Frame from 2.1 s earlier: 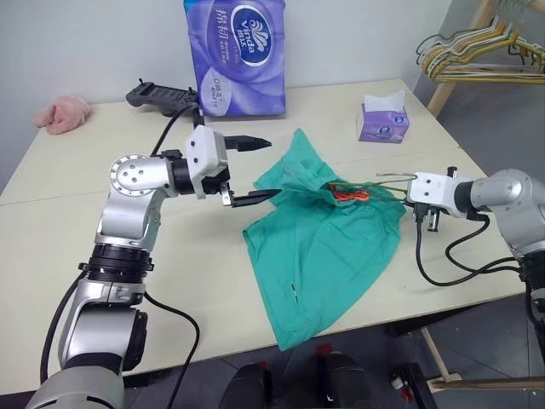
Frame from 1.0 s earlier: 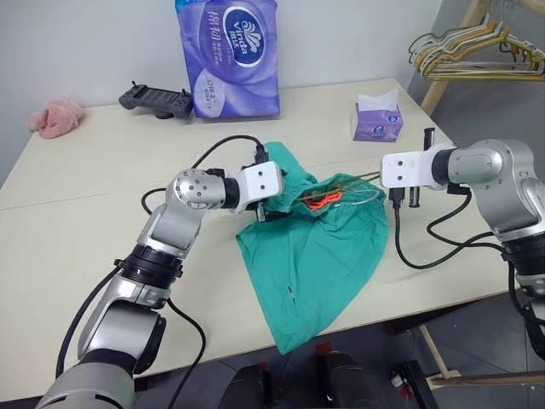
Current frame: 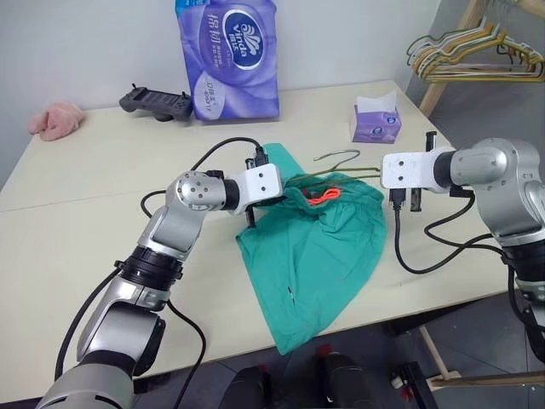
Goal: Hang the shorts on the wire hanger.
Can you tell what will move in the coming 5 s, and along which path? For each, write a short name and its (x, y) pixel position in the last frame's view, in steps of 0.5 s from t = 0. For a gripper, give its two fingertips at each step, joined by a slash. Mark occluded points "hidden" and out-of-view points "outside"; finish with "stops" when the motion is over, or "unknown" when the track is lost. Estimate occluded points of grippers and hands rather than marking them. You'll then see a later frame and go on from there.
green shorts: (307, 239) (304, 239) (301, 239) (301, 239) (296, 239) (292, 239) (291, 240) (290, 241) (289, 242) (289, 245) (292, 245)
olive green wire hanger: (326, 175) (322, 176) (324, 177) (317, 187) (301, 168) (287, 153) (285, 155) (283, 156) (281, 163) (284, 200) (287, 204)
left gripper: (284, 193)/(286, 198) (286, 189)/(288, 193) (275, 191)/(277, 195) (266, 195)/(267, 199) (259, 187)/(261, 192) (251, 180)/(253, 183) (251, 188)/(252, 191) (250, 196)/(251, 199) (248, 204)/(248, 207) (237, 220)/(238, 224) (238, 218)/(239, 221)
right gripper: (380, 171)/(380, 176) (375, 158)/(372, 191) (401, 163)/(395, 207) (394, 183)/(380, 214) (410, 152)/(393, 187) (365, 187)/(353, 206) (353, 185)/(342, 201) (341, 183)/(330, 195) (336, 186)/(331, 193) (362, 195)/(359, 201) (372, 199)/(369, 205)

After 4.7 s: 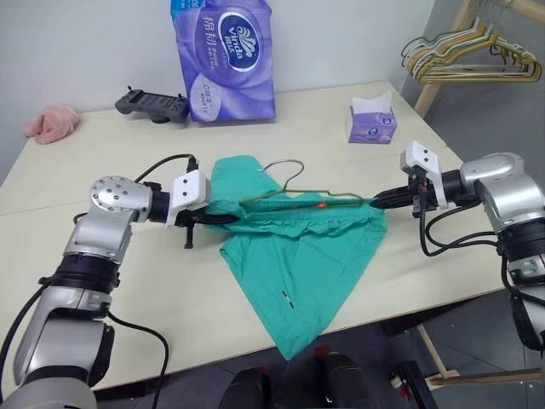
green shorts: (292, 245) (293, 245) (296, 243) (299, 242) (299, 242) (299, 242) (297, 242) (296, 242) (296, 242) (297, 241) (303, 234)
olive green wire hanger: (287, 202) (287, 206) (287, 203) (287, 201) (286, 204) (288, 205) (289, 205) (290, 202) (287, 200) (288, 200) (291, 191)
left gripper: (238, 216)/(239, 220) (238, 219)/(239, 222) (239, 215)/(239, 219) (239, 211)/(239, 214) (240, 211)/(240, 215) (242, 211)/(242, 214) (245, 210)/(245, 213) (247, 209)/(247, 212) (245, 207)/(245, 211) (244, 206)/(244, 210) (246, 197)/(246, 201)
right gripper: (372, 199)/(369, 204) (373, 200)/(369, 206) (355, 190)/(350, 198) (337, 181)/(333, 195) (344, 181)/(342, 206) (352, 180)/(350, 217) (342, 186)/(337, 221) (334, 189)/(330, 213) (330, 194)/(328, 206) (338, 184)/(337, 210) (344, 180)/(341, 214)

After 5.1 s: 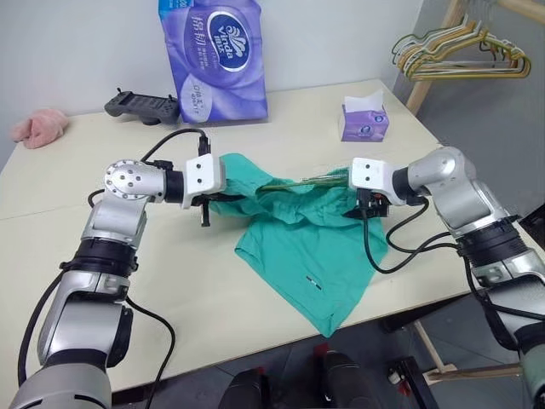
green shorts: (305, 233) (305, 235) (305, 234) (306, 233) (306, 233) (307, 233) (329, 229) (375, 216) (428, 204) (459, 215) (491, 226)
olive green wire hanger: (291, 189) (289, 199) (292, 195) (294, 191) (294, 192) (302, 194) (349, 187) (421, 174) (496, 160) hidden hidden
left gripper: (246, 195)/(246, 199) (242, 204)/(242, 207) (246, 200)/(246, 203) (250, 197)/(250, 201) (253, 184)/(255, 206) (236, 165)/(242, 205) (232, 170)/(240, 213) (261, 181)/(275, 224) (284, 186)/(300, 229) (293, 187)/(309, 231) (302, 189)/(318, 234)
right gripper: (345, 180)/(341, 215) (330, 180)/(330, 210) (327, 186)/(327, 200) (326, 187)/(326, 193) (325, 186)/(325, 191) (336, 189)/(336, 194) (376, 194)/(375, 200) (430, 211)/(428, 218) (480, 222)/(477, 228) outside outside

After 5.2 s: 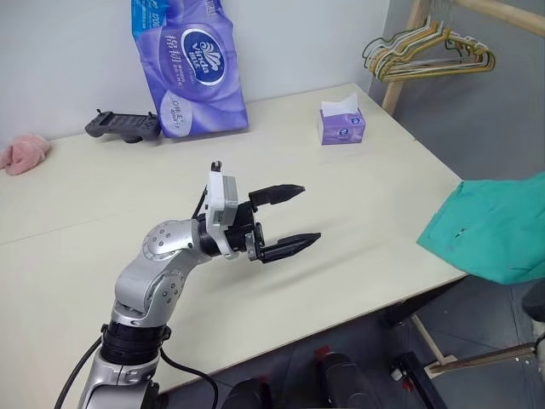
green shorts: (504, 230) (522, 236) (536, 256) (530, 252) (530, 259) (531, 268) (534, 294) (527, 287) (529, 330) (500, 287) (496, 276)
left gripper: (306, 189)/(321, 234) (305, 189)/(320, 234) (306, 192)/(321, 237) (307, 193)/(321, 238) (306, 192)/(321, 237) (305, 191)/(320, 236) (306, 190)/(321, 236) (306, 191)/(320, 237) (309, 193)/(324, 240) (314, 195)/(328, 243) (314, 197)/(327, 244)

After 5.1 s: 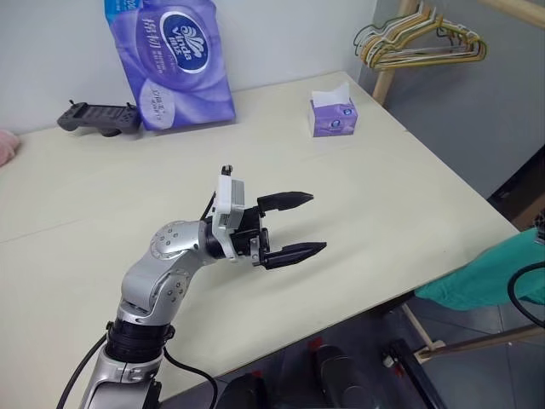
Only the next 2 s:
green shorts: (496, 274) (498, 278) (503, 293) (515, 334) (535, 354)
left gripper: (314, 197)/(327, 244) (316, 198)/(329, 245) (294, 191)/(314, 232) (233, 175)/(270, 192) (167, 204)/(215, 202)
right gripper: outside (496, 199)/(535, 181) (433, 188)/(484, 165) (381, 180)/(427, 163) (332, 184)/(370, 170)

